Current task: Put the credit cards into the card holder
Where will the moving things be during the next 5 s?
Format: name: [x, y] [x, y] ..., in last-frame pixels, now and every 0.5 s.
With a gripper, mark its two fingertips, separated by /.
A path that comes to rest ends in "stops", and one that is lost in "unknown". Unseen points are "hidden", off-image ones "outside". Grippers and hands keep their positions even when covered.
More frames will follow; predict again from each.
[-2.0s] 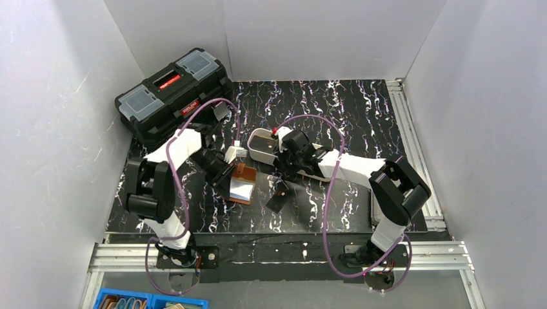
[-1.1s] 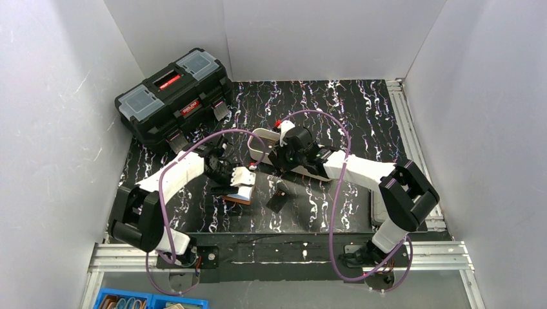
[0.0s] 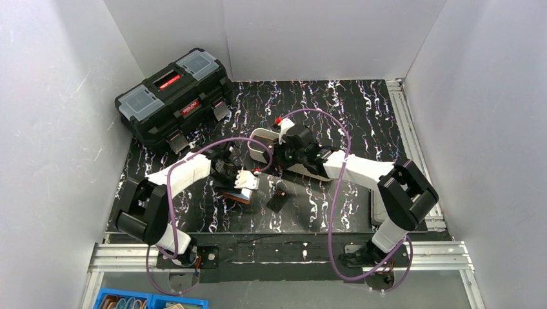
brown card holder with blue sleeves: [240, 187] [244, 187] [250, 187] [249, 195] [246, 204] [248, 199] [251, 192] [249, 191] [247, 192] [246, 190] [244, 187]
robot's left gripper: [232, 182]/[229, 191] [233, 181]/[233, 182] [239, 174]/[239, 174] [238, 182]/[238, 182] [234, 198]/[234, 198] [235, 194]/[235, 194] [234, 188]/[234, 188] [234, 188]/[234, 188] [233, 188]/[233, 188] [228, 185]/[233, 189] [220, 176]/[225, 187]
robot's right gripper: [270, 161]/[270, 161] [261, 160]/[261, 160] [253, 169]/[253, 169] [247, 174]/[247, 174] [271, 153]/[271, 153] [279, 182]/[279, 182] [267, 180]/[267, 180] [260, 184]/[260, 184] [258, 199]/[258, 199] [251, 192]/[251, 192] [248, 180]/[248, 180]

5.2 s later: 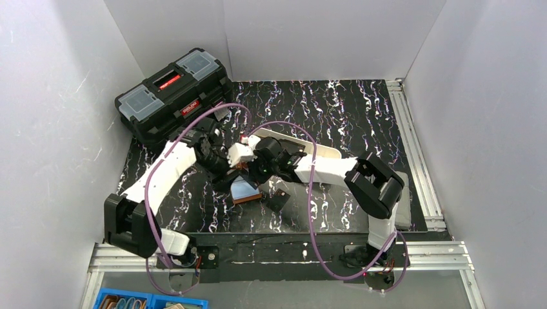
brown card holder with blue sleeves: [244, 185] [244, 183] [244, 180] [245, 178] stops
robot's left gripper: [226, 180]/[228, 191] [238, 183]/[238, 195] [240, 179]/[238, 195] [241, 183]/[240, 189] [242, 187]/[242, 187] [242, 182]/[241, 187] [238, 173]/[236, 180] [238, 171]/[235, 181] [240, 172]/[235, 183] [238, 178]/[235, 185] [238, 179]/[238, 179]
robot's right gripper: [248, 180]/[248, 180] [251, 179]/[251, 179] [251, 179]/[251, 179] [254, 178]/[254, 178] [257, 178]/[257, 178] [258, 178]/[258, 178] [258, 169]/[258, 169] [253, 165]/[253, 165] [254, 167]/[254, 167] [254, 168]/[254, 168] [254, 171]/[254, 171]

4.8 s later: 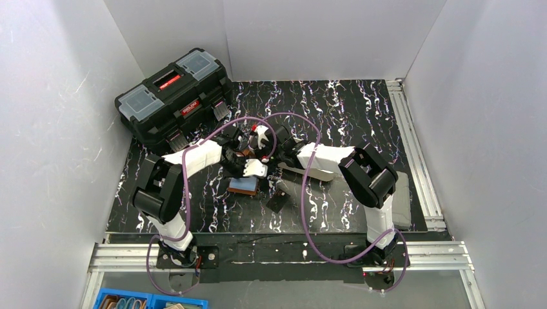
robot's left gripper: [238, 178]/[238, 178] [240, 171]/[239, 177] [243, 173]/[243, 174] [248, 170]/[247, 175] [251, 170]/[250, 177] [255, 174]/[255, 174] [253, 180]/[253, 180] [258, 168]/[256, 174] [257, 149]/[255, 172] [251, 143]/[249, 166] [260, 138]/[254, 160]
robot's right gripper: [254, 171]/[254, 171] [256, 168]/[256, 168] [257, 168]/[257, 168] [260, 165]/[260, 165] [264, 168]/[264, 168] [270, 170]/[270, 170] [265, 166]/[265, 166] [273, 165]/[273, 165] [272, 156]/[272, 156] [269, 152]/[269, 152] [276, 153]/[276, 153]

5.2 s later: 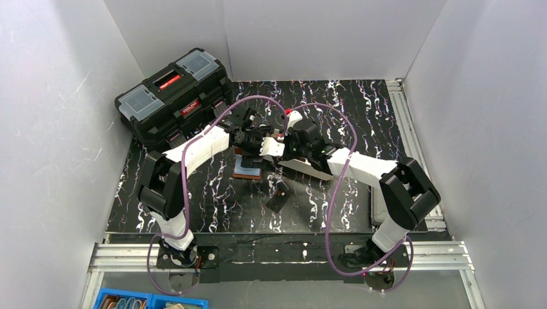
brown card holder with blue sleeves: [248, 166] [248, 166] [248, 166] [248, 166] [248, 166] [248, 166] [248, 166] [248, 166] [248, 172] [249, 177] [250, 183]
robot's left gripper: [260, 139]/[255, 161] [260, 133]/[257, 156] [267, 142]/[263, 165] [146, 98]/[164, 102] [197, 136]/[208, 152] [222, 156]/[224, 178] [236, 148]/[236, 170] [239, 156]/[239, 160] [237, 160]/[237, 160] [234, 175]/[234, 175] [236, 173]/[236, 173]
robot's right gripper: [275, 152]/[275, 152] [271, 144]/[271, 144] [270, 148]/[270, 148] [297, 145]/[297, 145] [294, 135]/[294, 135] [294, 138]/[294, 138] [294, 139]/[294, 139] [293, 138]/[293, 138] [285, 135]/[285, 135] [290, 146]/[290, 146] [295, 147]/[295, 147]

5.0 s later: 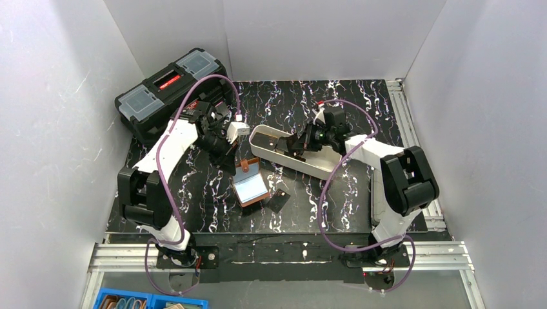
brown card holder with blue sleeves: [250, 183] [250, 180] [250, 179] [249, 178] [247, 177] [246, 177] [246, 177] [247, 176] [251, 170] [259, 152] [265, 141]
robot's left gripper: [236, 174]/[236, 174] [236, 172]/[236, 172] [236, 171]/[236, 171] [235, 171]/[235, 171] [234, 170]/[234, 170] [232, 169]/[232, 169] [231, 169]/[231, 169] [232, 170]/[232, 170] [233, 169]/[233, 169] [233, 163]/[233, 163] [238, 137]/[238, 137]
robot's right gripper: [293, 146]/[293, 146] [297, 147]/[297, 147] [295, 143]/[295, 143] [293, 154]/[293, 154] [280, 141]/[280, 141] [265, 142]/[265, 142] [266, 143]/[268, 145] [267, 143]/[272, 145] [271, 145]/[280, 149] [277, 131]/[289, 134] [279, 168]/[287, 161]

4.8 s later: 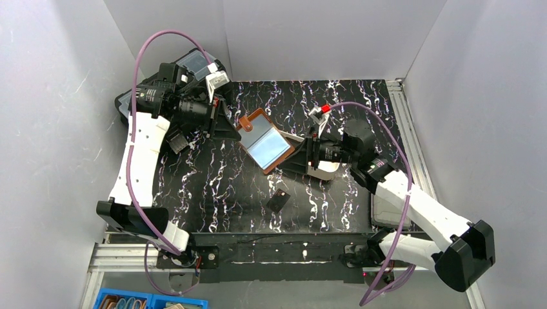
brown card holder with blue sleeves: [265, 141] [265, 140] [266, 140] [265, 145] [264, 150] [261, 154] [258, 156] [255, 158] stops
robot's left gripper: [241, 136]/[241, 136] [243, 135]/[243, 135] [245, 137]/[245, 137] [234, 135]/[244, 147] [223, 101]/[237, 127] [255, 115]/[265, 141] [256, 115]/[265, 142] [256, 125]/[264, 151] [259, 138]/[263, 152] [248, 133]/[254, 153] [239, 130]/[248, 159]
robot's right gripper: [279, 164]/[285, 156] [284, 153]/[287, 149] [284, 145]/[284, 145] [288, 143]/[288, 143] [283, 149]/[283, 149] [272, 154]/[272, 154] [273, 157]/[273, 157] stops

